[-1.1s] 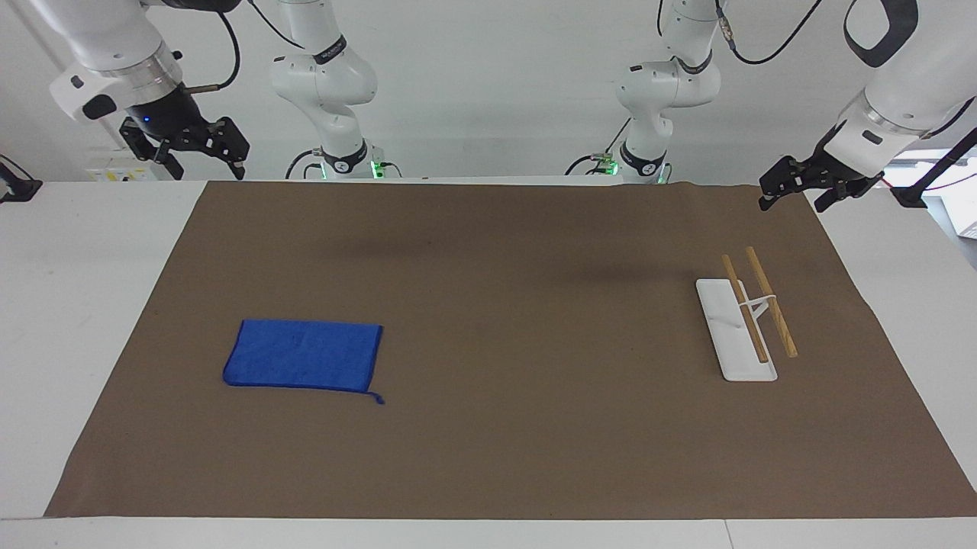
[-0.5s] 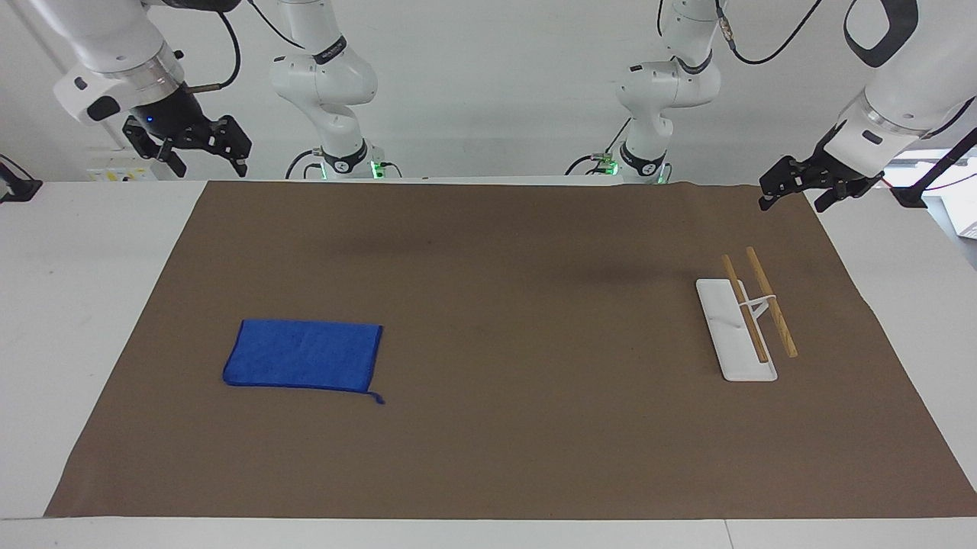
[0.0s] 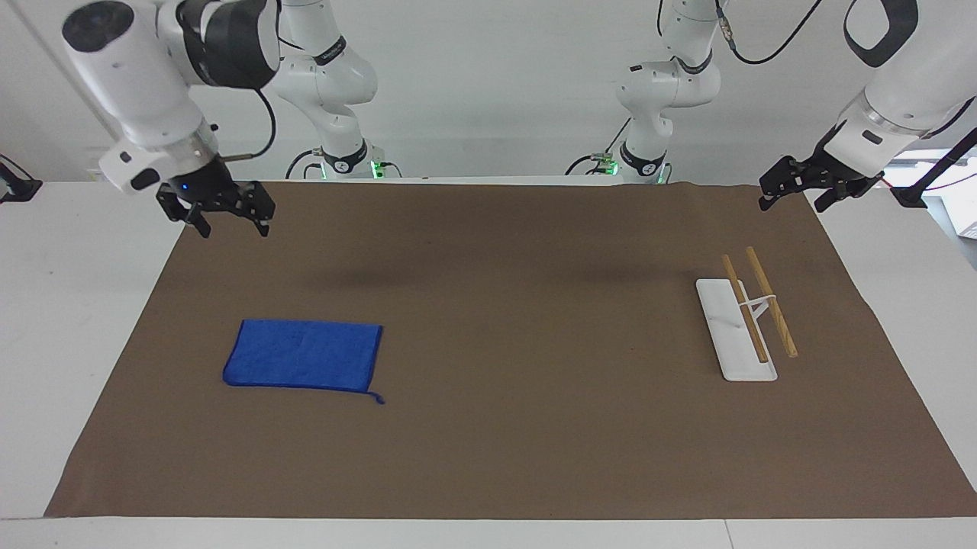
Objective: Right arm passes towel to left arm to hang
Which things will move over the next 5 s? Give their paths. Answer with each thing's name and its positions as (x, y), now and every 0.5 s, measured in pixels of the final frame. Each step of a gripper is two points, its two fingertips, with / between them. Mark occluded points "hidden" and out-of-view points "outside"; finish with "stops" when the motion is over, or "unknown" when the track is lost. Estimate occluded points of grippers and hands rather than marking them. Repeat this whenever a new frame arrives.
blue towel: (304, 355) (304, 355) (304, 355) (304, 355) (308, 354) (360, 342) (480, 298) (558, 276) (587, 272) stops
robot's left gripper: (766, 206)/(818, 207) (766, 206)/(818, 207) (766, 206)/(818, 207) (766, 206)/(818, 207) (766, 206)/(818, 207) (766, 206)/(818, 207) (761, 197)/(811, 198) (708, 231)/(745, 210) (655, 256)/(669, 226) (645, 276)/(650, 251) (637, 277)/(641, 258)
robot's right gripper: (210, 234)/(265, 233) (272, 327)/(317, 326) (285, 337)/(321, 335) (290, 337)/(320, 335) (304, 337)/(307, 337) (349, 314)/(352, 314) (477, 272)/(479, 273) (558, 248)/(560, 249) (586, 244)/(588, 245) stops

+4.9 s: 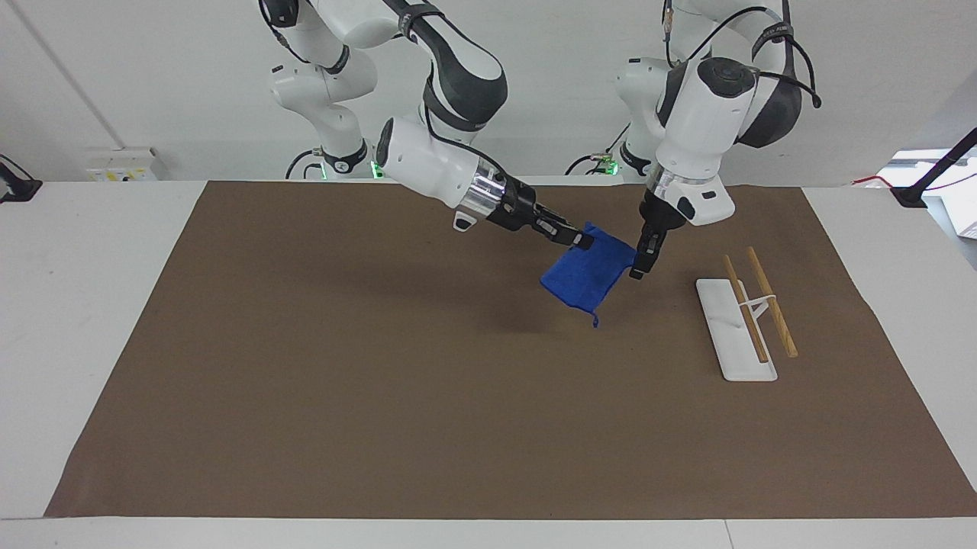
blue towel: (589, 270) (589, 270) (591, 268) (596, 275) (630, 289) (693, 294) (764, 296) (772, 303) (763, 312) (758, 315) (753, 317)
robot's left gripper: (637, 277)/(641, 258) (637, 276)/(641, 260) (638, 267)/(639, 267) (641, 266)/(641, 265) (654, 255)/(654, 254) (721, 257)/(721, 256) (838, 265)/(838, 264) (862, 283)/(862, 283) (837, 293)/(837, 292) (830, 299)/(843, 281) (810, 256)/(842, 231)
robot's right gripper: (588, 242)/(590, 243) (588, 243)/(589, 245) (593, 240)/(594, 242) (588, 242)/(593, 246) (494, 277)/(528, 284) (349, 305)/(397, 299) (232, 219)/(291, 221) (180, 171)/(244, 173) (171, 169)/(234, 171) (173, 171)/(235, 172) (179, 170)/(239, 170)

